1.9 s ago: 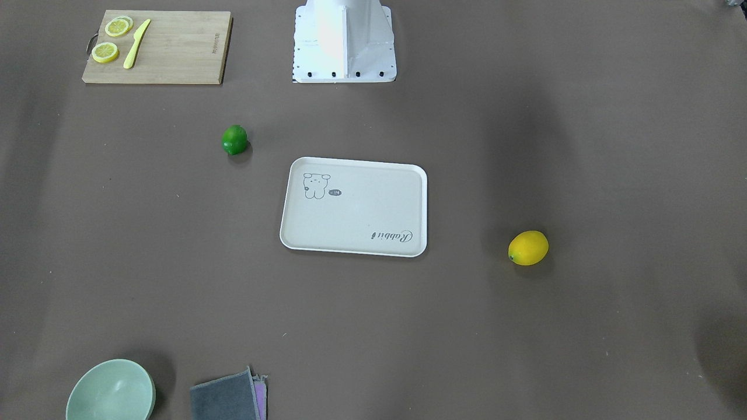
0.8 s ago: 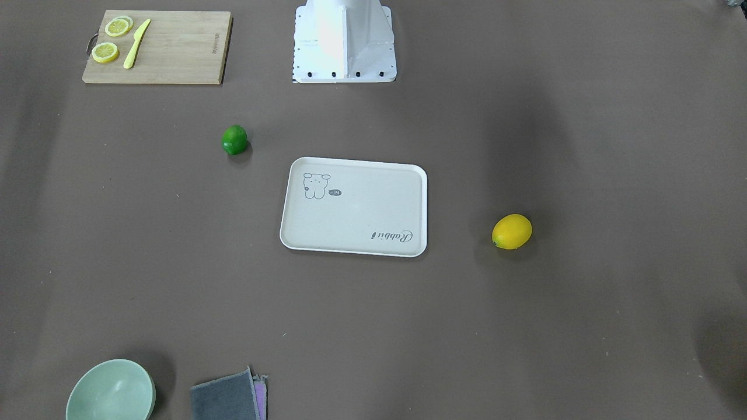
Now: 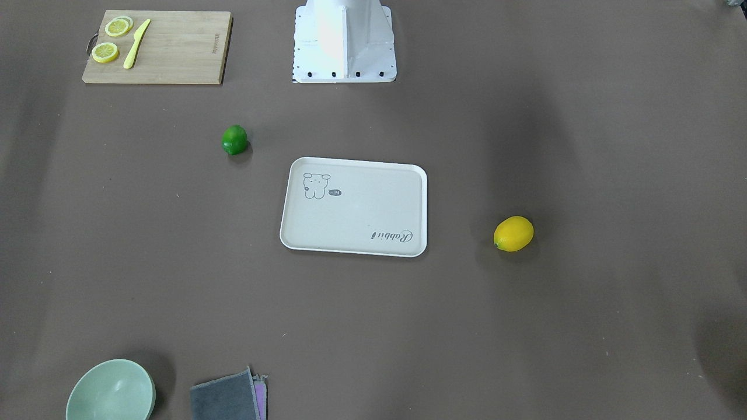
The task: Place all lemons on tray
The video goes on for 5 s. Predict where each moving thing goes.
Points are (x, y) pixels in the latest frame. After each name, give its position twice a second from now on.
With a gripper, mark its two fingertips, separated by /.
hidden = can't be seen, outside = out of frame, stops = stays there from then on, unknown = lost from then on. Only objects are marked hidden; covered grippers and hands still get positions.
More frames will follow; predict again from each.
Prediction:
robot's left gripper: outside outside outside outside outside outside/(701, 186) (707, 217)/(659, 196) (633, 235)/(591, 211) (593, 237)/(553, 210) (586, 236)/(547, 209) (553, 228)/(518, 201)
robot's right gripper: outside outside outside outside outside outside (18, 162)/outside (100, 173)/(56, 189) (198, 155)/(160, 164) (248, 138)/(210, 143) (252, 140)/(215, 144)

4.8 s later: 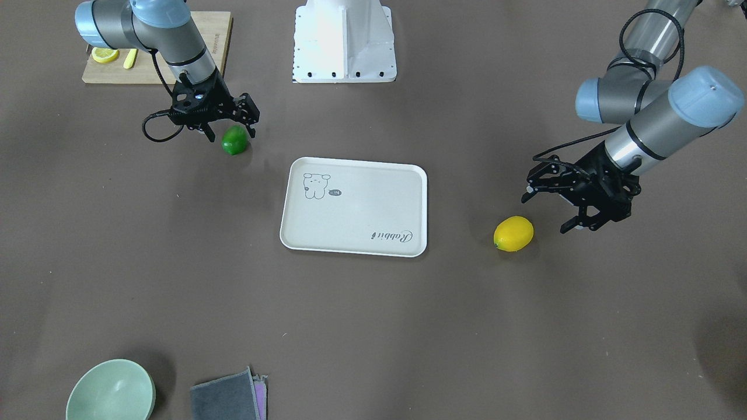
yellow lemon: (514, 233) (514, 233) (514, 234) (514, 234) (514, 234) (511, 234) (511, 233) (511, 232) (509, 230) (504, 228) (469, 217)
green lime: (235, 140) (231, 142) (234, 140) (237, 137) (241, 134) (254, 137) (262, 137) (266, 136) (278, 141) (299, 152) (304, 165)
robot's left gripper: (562, 230)/(526, 203) (548, 235)/(513, 208) (545, 239)/(511, 212) (527, 240)/(495, 214) (525, 243)/(494, 215) (533, 251)/(500, 224) (537, 255)/(503, 228) (532, 253)/(499, 225) (519, 246)/(488, 219) (514, 245)/(485, 219) (496, 241)/(471, 221)
robot's right gripper: (253, 138)/(216, 142) (247, 146)/(218, 149) (248, 143)/(226, 146) (247, 139)/(225, 142) (254, 139)/(232, 143) (269, 143)/(247, 147) (278, 142)/(256, 146) (280, 141)/(257, 145) (291, 144)/(268, 149) (314, 158)/(292, 163) (325, 168)/(303, 171)

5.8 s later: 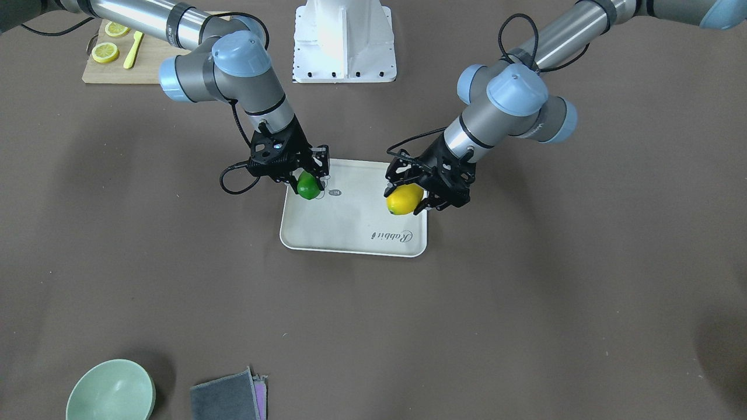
yellow lemon: (405, 198) (390, 189) stops
green lime: (308, 184) (322, 199) (342, 207) (346, 208) (334, 205) stops
robot's left gripper: (413, 212)/(387, 197) (392, 201)/(367, 186) (394, 202)/(368, 187) (409, 211)/(373, 191) (469, 247)/(427, 229) (560, 273)/(513, 258) (616, 285)/(569, 276) (690, 272)/(643, 264) outside outside outside
robot's right gripper: (323, 192)/(301, 195) (337, 204)/(314, 207) (341, 210)/(301, 214) (306, 203)/(262, 211) (232, 207)/(186, 217) (150, 205)/(101, 210) (57, 205)/(1, 212) outside outside outside outside

